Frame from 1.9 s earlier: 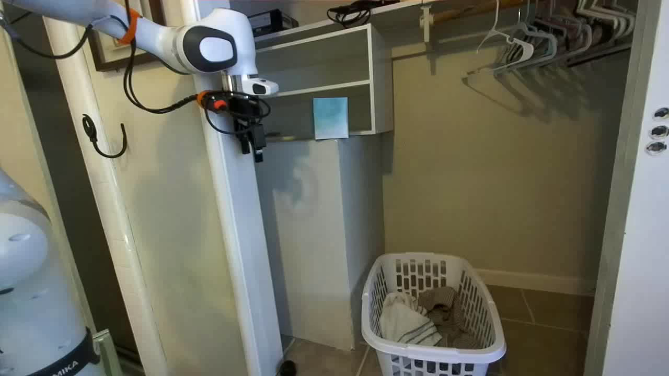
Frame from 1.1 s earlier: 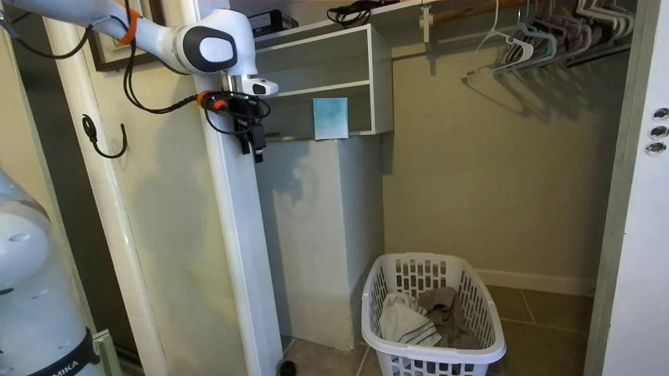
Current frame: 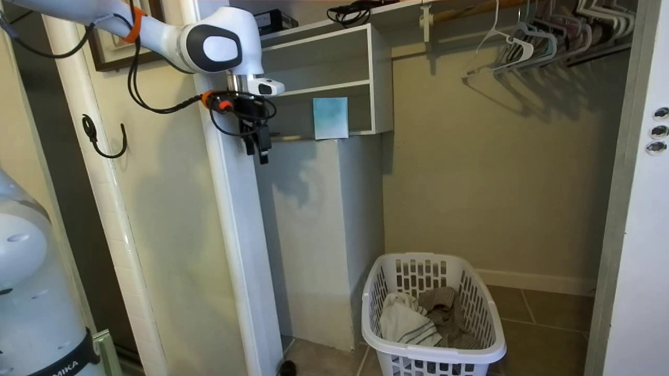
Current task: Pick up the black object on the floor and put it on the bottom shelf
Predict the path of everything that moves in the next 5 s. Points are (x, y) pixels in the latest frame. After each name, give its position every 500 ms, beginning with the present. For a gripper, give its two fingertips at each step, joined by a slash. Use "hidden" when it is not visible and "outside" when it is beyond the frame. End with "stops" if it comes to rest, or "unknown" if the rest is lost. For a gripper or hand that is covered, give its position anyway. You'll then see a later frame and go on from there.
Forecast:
gripper: (265, 163)/(253, 155) (289, 189)/(268, 179) (294, 240)/(274, 227) (290, 259)/(273, 243) (290, 259)/(273, 243) (274, 299)/(267, 278) (269, 336)/(272, 314) (274, 349)/(279, 327) (275, 349)/(280, 327) (284, 359)/(289, 335) (287, 367)/(295, 344)

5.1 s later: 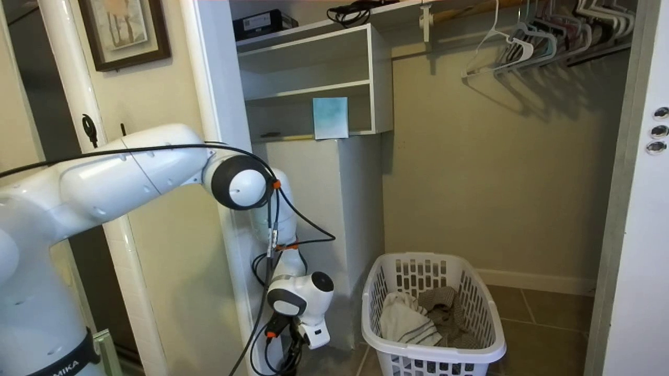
small round black object: (287, 369) (287, 369) (287, 369) (287, 369) (287, 369) (287, 369) (287, 369) (289, 370) (304, 366) (311, 345) (316, 308)
gripper: (288, 367)/(296, 344) (289, 369)/(297, 346) (282, 373)/(291, 350) outside/(287, 355) outside/(292, 357) outside/(291, 359) (285, 371)/(288, 364) (287, 369)/(288, 365) (302, 368)/(303, 364) (313, 342)/(312, 337) (313, 314)/(312, 311)

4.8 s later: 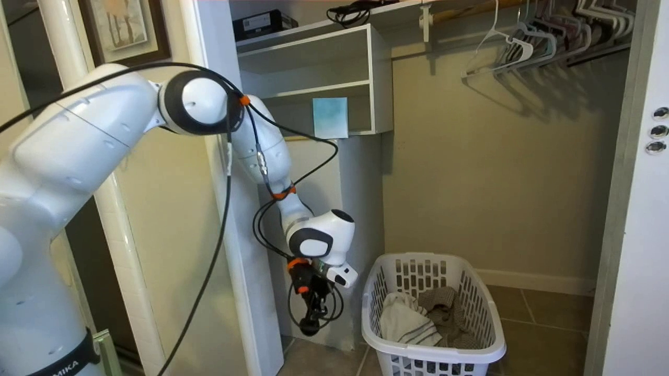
small round black object: (309, 326) (325, 281) (321, 223) (311, 195) (320, 173) (317, 142) (298, 129) (292, 133) (299, 130) (303, 131) (298, 132)
gripper: (311, 324)/(309, 321) (327, 290)/(324, 287) (325, 216)/(322, 214) (312, 189)/(308, 188) (321, 177)/(317, 177) (321, 134)/(316, 135) (298, 124)/(293, 124) (295, 131)/(290, 131) (302, 127)/(298, 127) (307, 129)/(303, 129) (308, 129)/(300, 130)

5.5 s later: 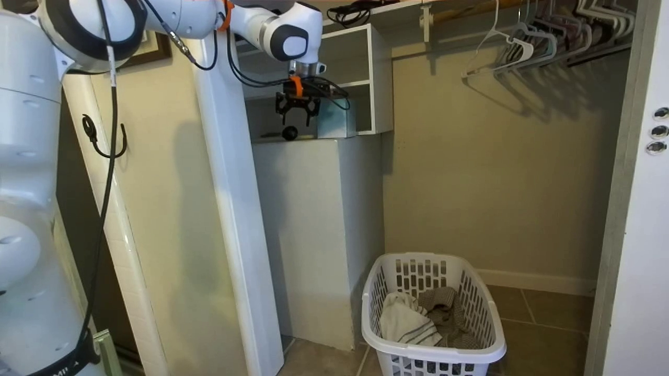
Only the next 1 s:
gripper: (307, 126)/(285, 125) (312, 115)/(284, 111) (325, 92)/(292, 92)

